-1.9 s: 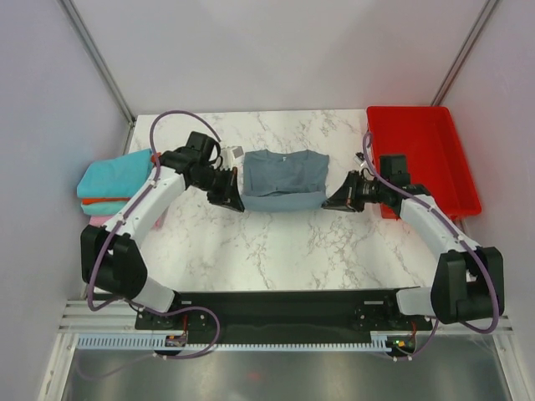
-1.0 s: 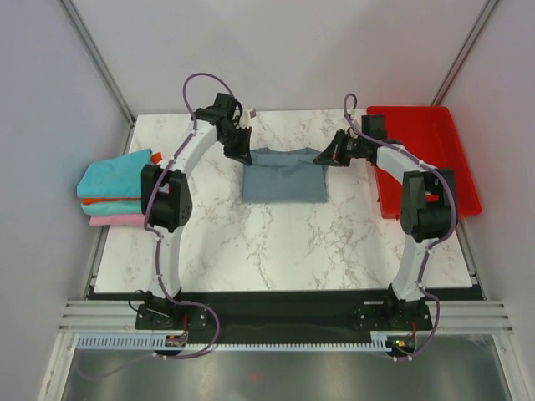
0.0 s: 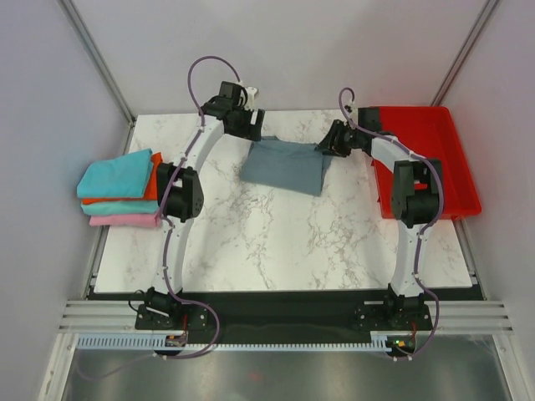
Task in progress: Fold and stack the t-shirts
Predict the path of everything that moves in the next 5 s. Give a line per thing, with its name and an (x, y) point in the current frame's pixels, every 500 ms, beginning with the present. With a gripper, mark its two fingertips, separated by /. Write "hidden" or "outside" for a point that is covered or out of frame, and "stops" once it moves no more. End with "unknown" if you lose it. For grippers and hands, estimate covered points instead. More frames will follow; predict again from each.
grey-blue t-shirt: (286, 165) (286, 165) (286, 165) (286, 165) (284, 166) (263, 177) (232, 195) (191, 191) (163, 162) (151, 158) (135, 161)
robot's left gripper: (240, 134)/(260, 139) (232, 154)/(253, 156) (244, 174)/(261, 169) (253, 169)/(263, 164) (255, 170)/(255, 170) (239, 164)/(239, 164) (209, 183)/(209, 183) (171, 180)/(171, 180) (152, 137)/(153, 138) (129, 132)/(129, 132) (103, 136)/(103, 137)
robot's right gripper: (316, 149)/(323, 152) (307, 138)/(319, 142) (296, 159)/(306, 165) (296, 160)/(306, 166) (297, 160)/(307, 166) (318, 139)/(329, 145) (316, 140)/(327, 146) (316, 145)/(326, 152) stops

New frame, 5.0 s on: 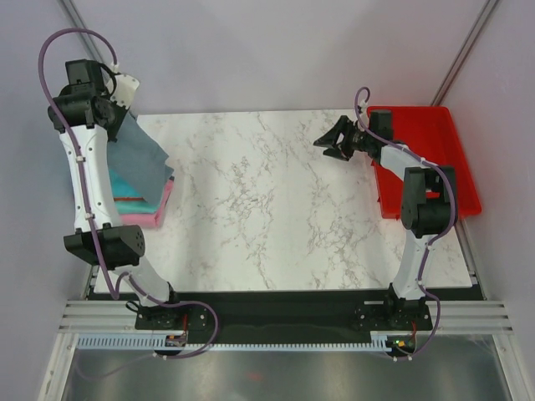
grey-blue t-shirt: (135, 160) (126, 168) (134, 178) (133, 181) (132, 181) (125, 163) (124, 156) (124, 159) (124, 160) (123, 156) (123, 155)
robot's left gripper: (105, 135)/(106, 135) (78, 151)/(78, 151) (84, 159)/(84, 160) (95, 174)/(95, 174) (92, 174)/(93, 174) (83, 137)/(83, 137) (84, 134)/(84, 134) (85, 137)/(85, 137) (85, 136)/(86, 136) (83, 131)/(83, 131) (80, 126)/(81, 126)
robot's right gripper: (315, 144)/(324, 153) (313, 149)/(322, 158) (309, 152)/(318, 160) (307, 155)/(316, 163) (306, 156)/(316, 163) (298, 162)/(308, 168) stops

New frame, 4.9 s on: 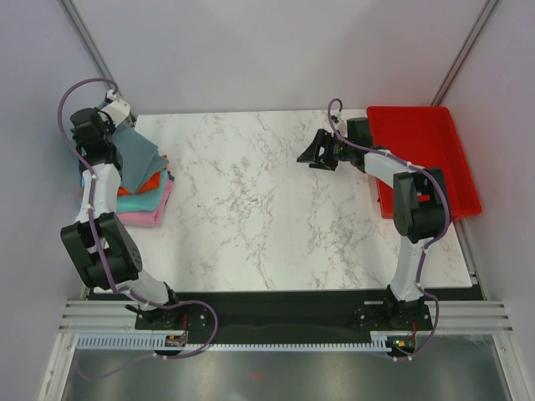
grey-blue t-shirt: (122, 154) (130, 161) (139, 166) (138, 167) (136, 168) (133, 166) (129, 164) (120, 161) (117, 160) (115, 166) (115, 165)
robot's left gripper: (81, 127)/(81, 127) (95, 136)/(96, 136) (127, 153)/(127, 153) (127, 153)/(127, 153) (113, 153)/(113, 153) (103, 160)/(103, 160) (92, 152)/(93, 152) (86, 144)/(86, 144) (85, 146)/(85, 146) (89, 126)/(111, 143) (148, 128)/(178, 134)
robot's right gripper: (298, 161)/(309, 166) (298, 160)/(309, 165) (297, 158)/(308, 164) (297, 158)/(308, 163) (297, 154)/(308, 160) (298, 154)/(309, 159) (298, 154)/(309, 159) (298, 154)/(309, 159) (298, 154)/(309, 159) (298, 154)/(309, 160) (304, 153)/(319, 155)

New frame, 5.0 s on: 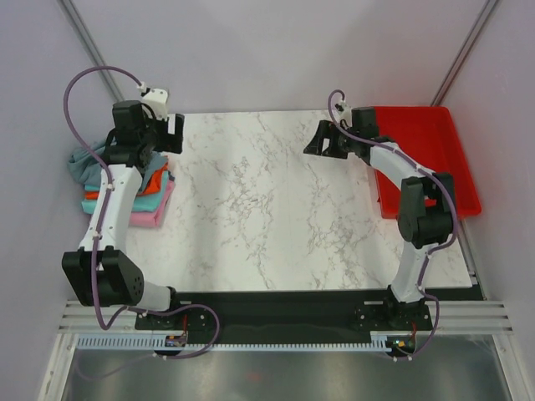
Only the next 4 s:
robot's left gripper: (151, 131)/(181, 137) (164, 150)/(192, 152) (159, 209)/(185, 204) (171, 196)/(196, 195) (182, 190)/(207, 193) stops
robot's right gripper: (305, 151)/(322, 154) (328, 138)/(353, 133) (358, 197)/(386, 191) (360, 196)/(387, 196) (358, 189)/(385, 187) stops

